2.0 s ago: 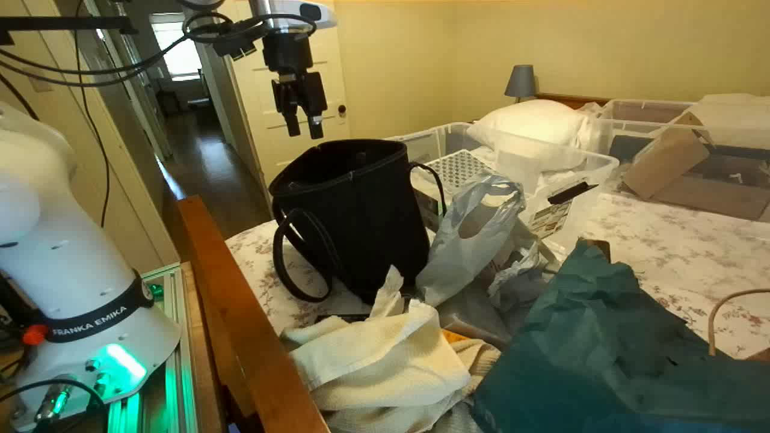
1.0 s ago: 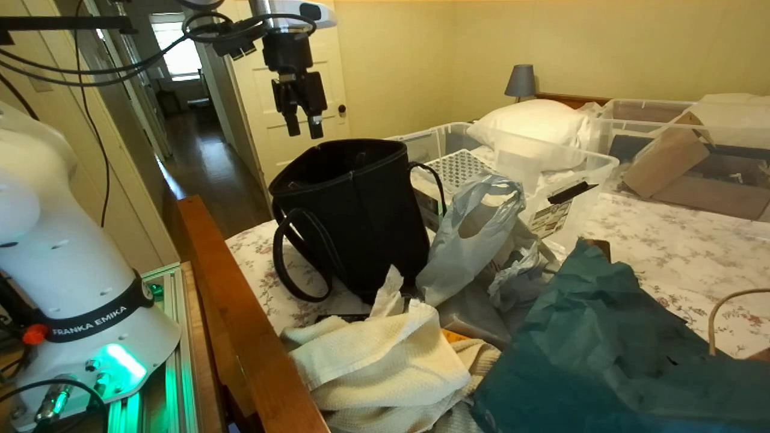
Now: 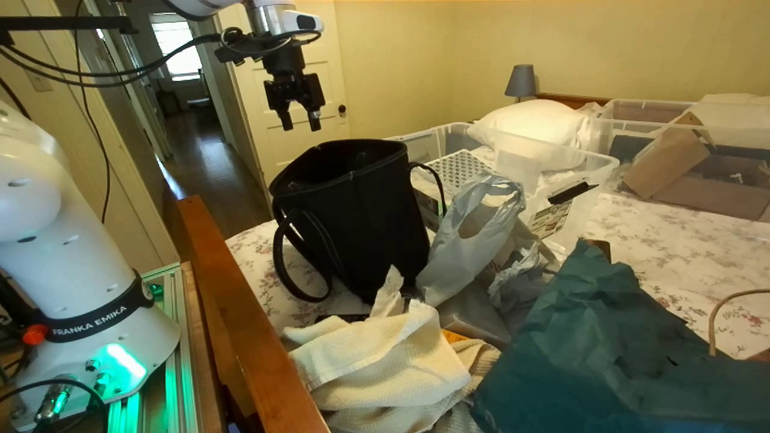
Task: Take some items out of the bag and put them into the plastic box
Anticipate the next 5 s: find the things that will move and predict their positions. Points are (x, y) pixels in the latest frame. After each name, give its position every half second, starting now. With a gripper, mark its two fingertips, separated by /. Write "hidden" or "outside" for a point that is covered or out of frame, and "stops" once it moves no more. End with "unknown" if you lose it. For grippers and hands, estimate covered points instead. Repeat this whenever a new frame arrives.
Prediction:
gripper: (317, 130)/(291, 130) (319, 132)/(294, 132) (330, 151)/(305, 154) (343, 190)/(320, 193) (350, 203)/(327, 205) (354, 213)/(332, 214) (367, 221)/(347, 223) (372, 225)/(357, 227) (371, 223)/(363, 225) (359, 212)/(356, 215) (340, 191)/(338, 196)

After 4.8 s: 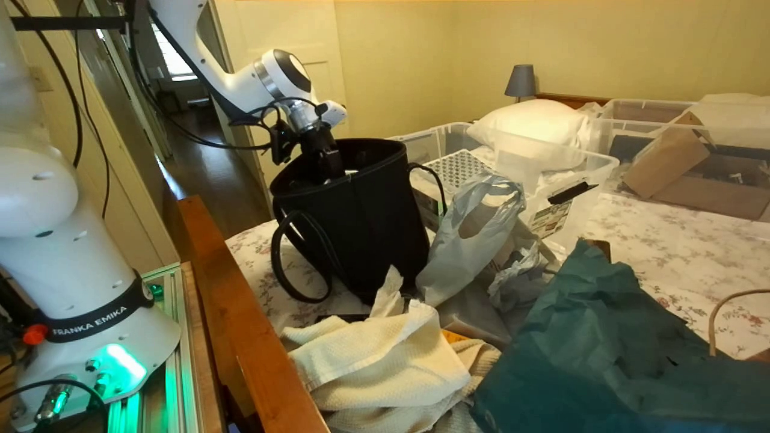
white round rice cup: (346, 197) (333, 169) (335, 138) (339, 107) (346, 90) (356, 77) (363, 66) (366, 73) (384, 87) (396, 98) (404, 109)
Gillette razor package: hidden hidden hidden (371, 133) (379, 123) (388, 109) (397, 99) (399, 104) (409, 118) (417, 125) (421, 135)
gripper: (348, 201)/(346, 205) (329, 174)/(328, 179) (319, 139)/(319, 146) (335, 108)/(333, 118) (341, 89)/(339, 100) (343, 74)/(342, 86) (361, 69)/(358, 81) (363, 77)/(360, 88) (382, 90)/(376, 99) (398, 96)/(392, 105) (406, 111)/(398, 119)

